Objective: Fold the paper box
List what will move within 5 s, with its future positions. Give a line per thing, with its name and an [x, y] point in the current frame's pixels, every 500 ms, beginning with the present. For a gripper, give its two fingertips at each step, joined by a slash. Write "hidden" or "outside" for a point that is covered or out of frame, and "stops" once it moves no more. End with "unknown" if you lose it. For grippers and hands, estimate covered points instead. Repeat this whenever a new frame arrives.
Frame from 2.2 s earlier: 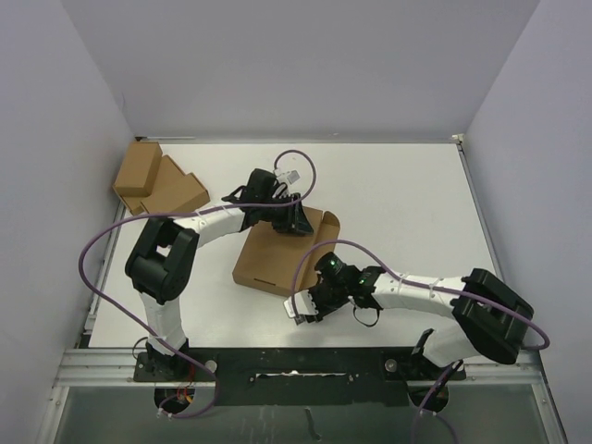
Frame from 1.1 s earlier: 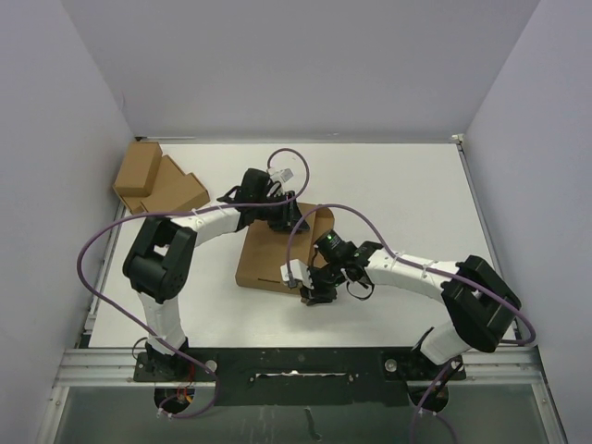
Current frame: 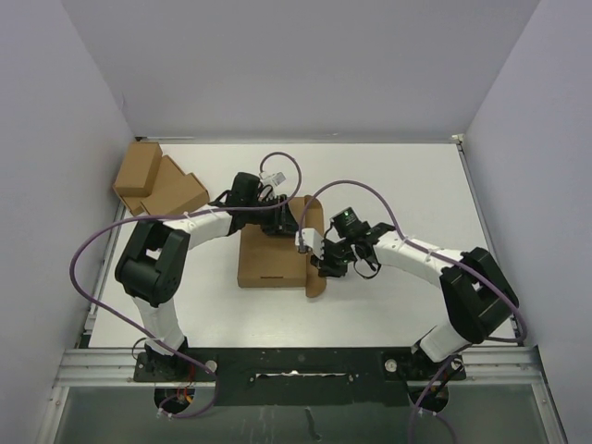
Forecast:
robot's left gripper: [295, 233]/[302, 232] [294, 233]/[300, 232] [293, 233]/[300, 232] [289, 231]/[297, 229] [239, 226]/[260, 223] [233, 260]/[251, 255] [237, 257]/[247, 252] [237, 256]/[247, 252] [237, 255]/[247, 250] [240, 252]/[251, 248] [246, 250]/[258, 247]
robot's right gripper: [319, 275]/[319, 272] [318, 307]/[312, 293] [314, 287]/[313, 285] [312, 281]/[312, 279] [312, 281]/[312, 280] [312, 281]/[312, 279] [314, 277]/[314, 275] [314, 276]/[315, 274] [310, 278]/[310, 276] [310, 277]/[310, 275] [310, 281]/[310, 278]

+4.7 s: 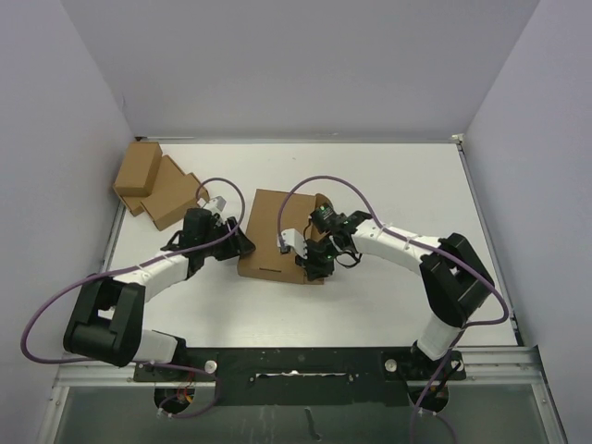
brown cardboard box: [284, 237] [289, 238] [291, 239] [291, 239] [298, 241] [322, 251] [335, 257] [336, 258] [330, 252] [323, 245] [319, 242]
robot's left gripper: [243, 251]/[254, 248] [247, 253]/[261, 250] [234, 235]/[254, 227] [234, 206]/[249, 199] [261, 204]/[271, 201] [315, 202]/[324, 201] [296, 202]/[317, 211] [262, 262]/[275, 261] [277, 263]/[290, 259] [284, 226]/[296, 222] [301, 194]/[312, 193]
robot's right gripper: [308, 279]/[308, 277] [314, 281]/[314, 267] [341, 243]/[344, 224] [341, 196]/[347, 176] [336, 199]/[336, 198] [368, 220]/[368, 218] [384, 218]/[385, 217] [383, 232]/[384, 231] [381, 237]/[382, 236] [377, 250]/[377, 249] [350, 274]/[350, 273]

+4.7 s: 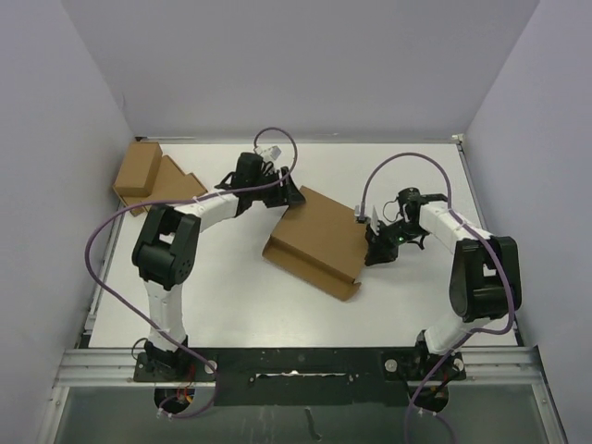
robot's left gripper: [293, 203]/[305, 200] [307, 187]/[318, 187] [300, 195]/[311, 197] [314, 251]/[320, 270] [315, 294]/[318, 312] [321, 287]/[326, 303] [323, 289]/[327, 298] [324, 292]/[325, 296] [324, 291]/[325, 292] stops
robot's right gripper: [365, 263]/[365, 262] [349, 270]/[349, 268] [357, 255]/[357, 250] [356, 233]/[363, 217] [362, 236]/[371, 230] [361, 240]/[370, 236] [361, 240]/[370, 237] [361, 240]/[370, 237] [361, 241]/[369, 239] [364, 243]/[371, 243] [365, 243]/[371, 244]

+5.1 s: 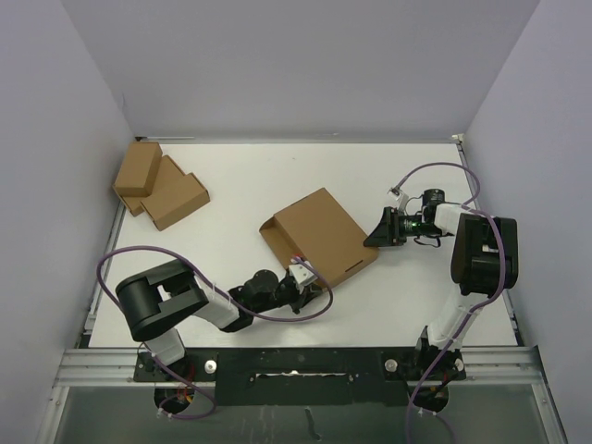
robot's left gripper: [322, 290]/[323, 292] [320, 290]/[321, 291] [320, 289]/[320, 291] [319, 288]/[320, 290] [321, 288]/[322, 289] [323, 287]/[324, 288] [324, 285]/[326, 287] [311, 283]/[324, 295] [279, 288]/[300, 289] [289, 300]/[310, 289] [309, 293]/[327, 275]

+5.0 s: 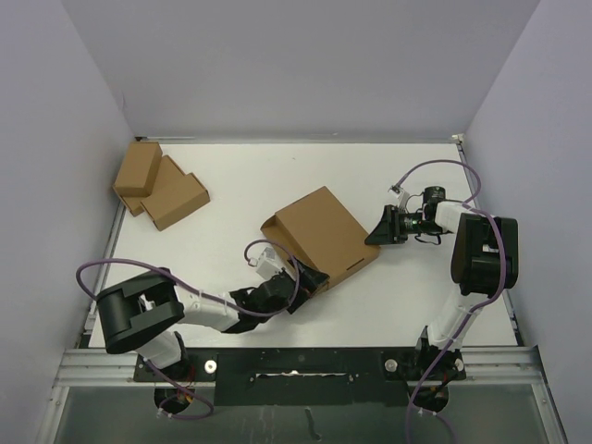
robot's left gripper: [310, 293]/[328, 275] [312, 296]/[329, 277] [314, 295]/[327, 280] [316, 292]/[326, 282] [307, 298]/[325, 283] [269, 273]/[290, 258] [247, 246]/[263, 229] [256, 238]/[273, 221] [256, 238]/[275, 221] [257, 234]/[276, 217] [262, 231]/[276, 216]

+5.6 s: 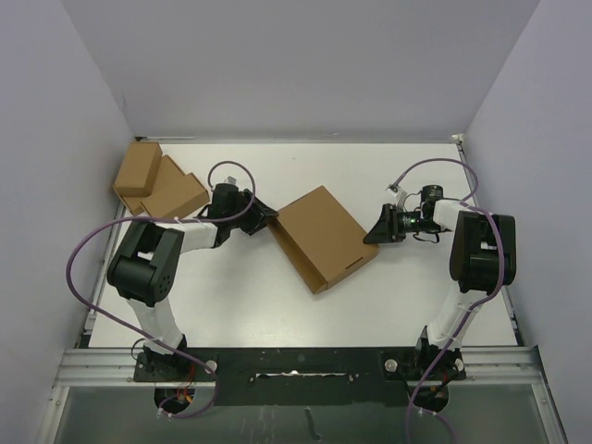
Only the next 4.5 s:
robot's left gripper: [269, 222]/[276, 214] [270, 221]/[277, 214] [273, 223]/[278, 217] [273, 222]/[278, 217] [259, 242]/[277, 226] [278, 276]/[297, 265] [299, 296]/[321, 280] [308, 297]/[328, 280] [316, 292]/[329, 280] [323, 287]/[330, 281]

